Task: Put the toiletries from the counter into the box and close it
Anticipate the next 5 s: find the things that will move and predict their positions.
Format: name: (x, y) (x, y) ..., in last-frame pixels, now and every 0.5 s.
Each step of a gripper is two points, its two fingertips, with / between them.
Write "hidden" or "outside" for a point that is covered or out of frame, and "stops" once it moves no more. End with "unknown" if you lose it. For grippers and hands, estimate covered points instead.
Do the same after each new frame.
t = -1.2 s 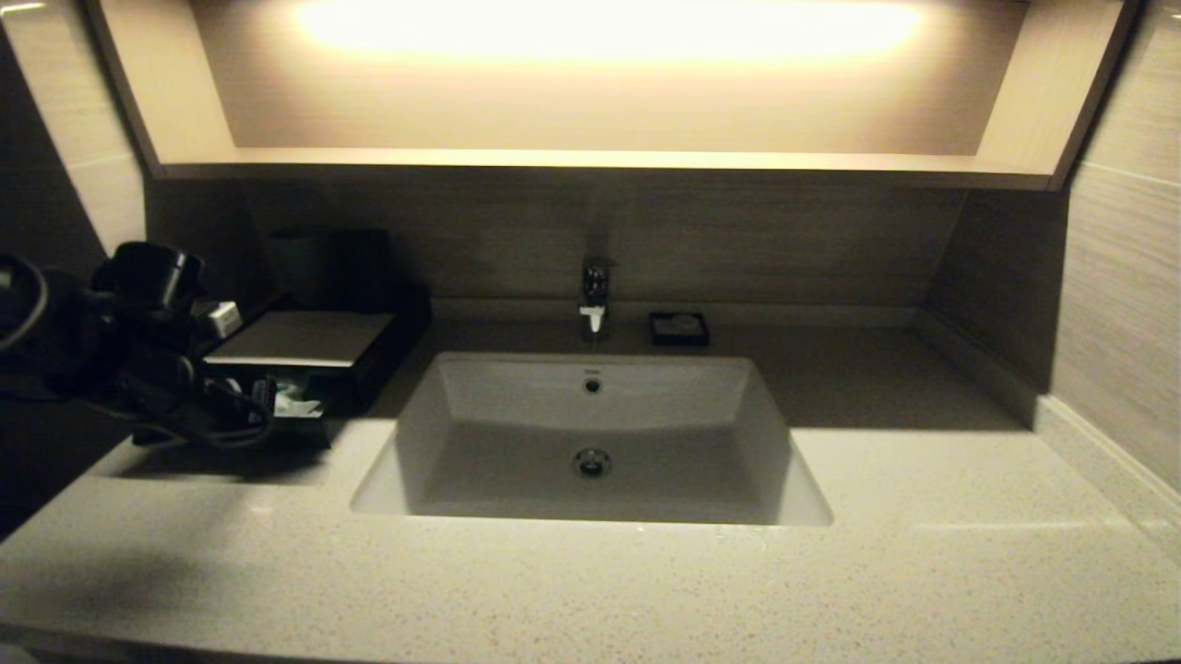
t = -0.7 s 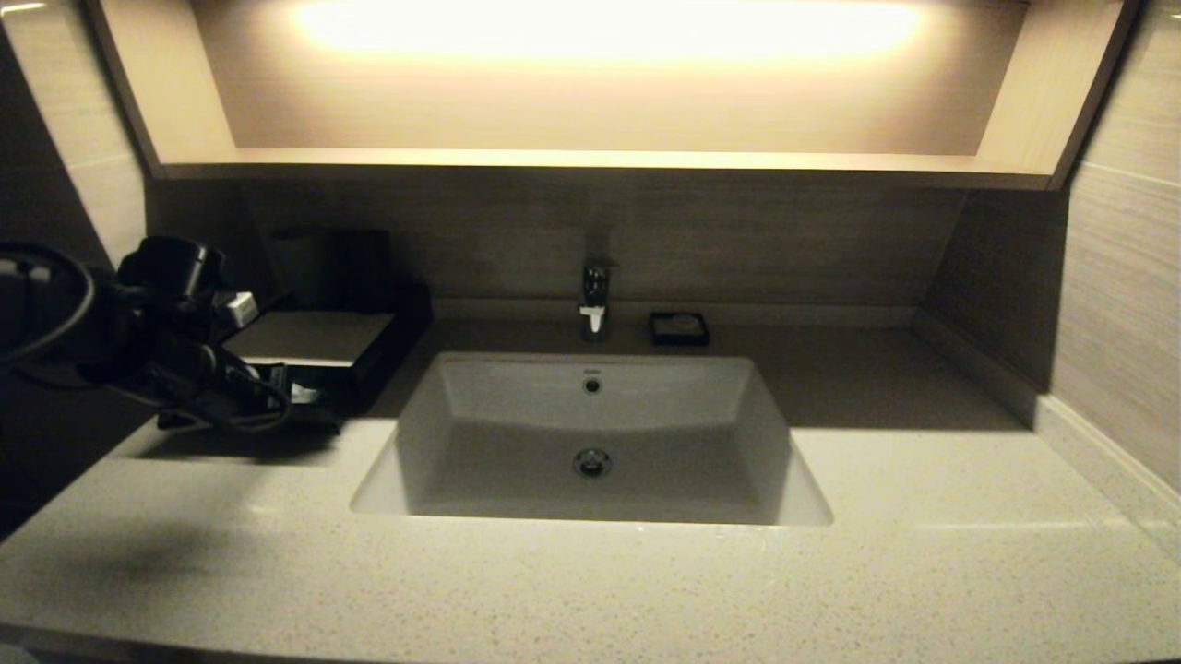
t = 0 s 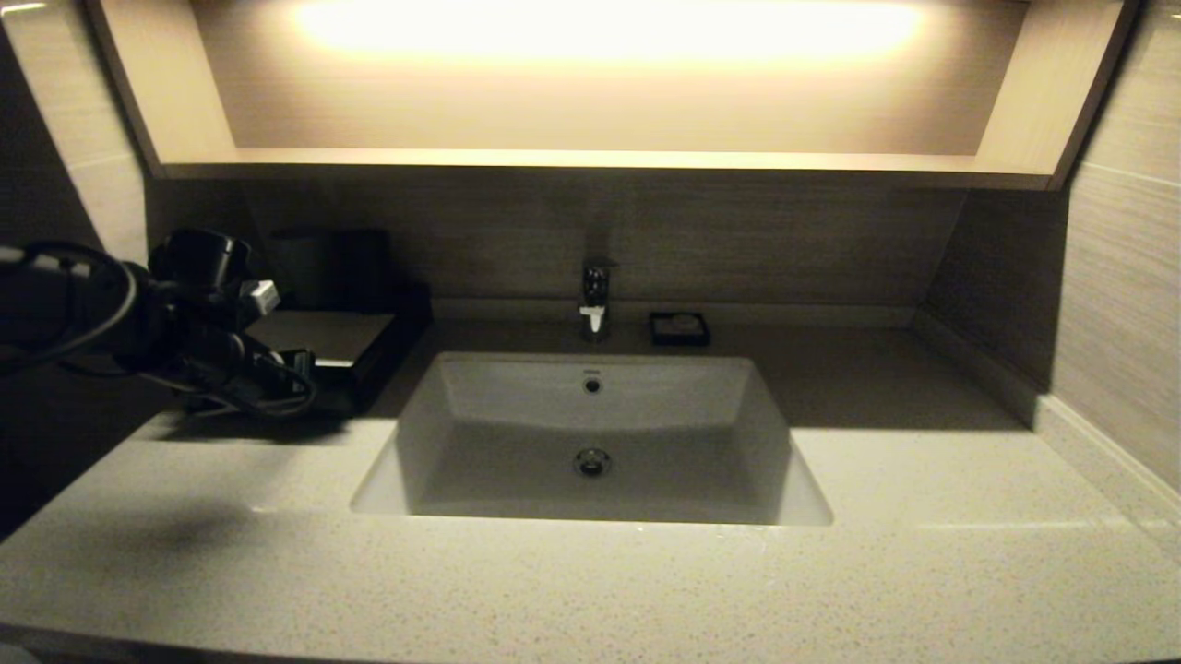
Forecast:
robot's left gripper: (295, 401)/(298, 401) (303, 395)/(305, 395) (306, 387)/(308, 386) (306, 385)/(308, 385) (287, 389)/(290, 388) (233, 411)/(235, 410) (137, 370)/(140, 369) (23, 389)/(27, 389) outside outside outside

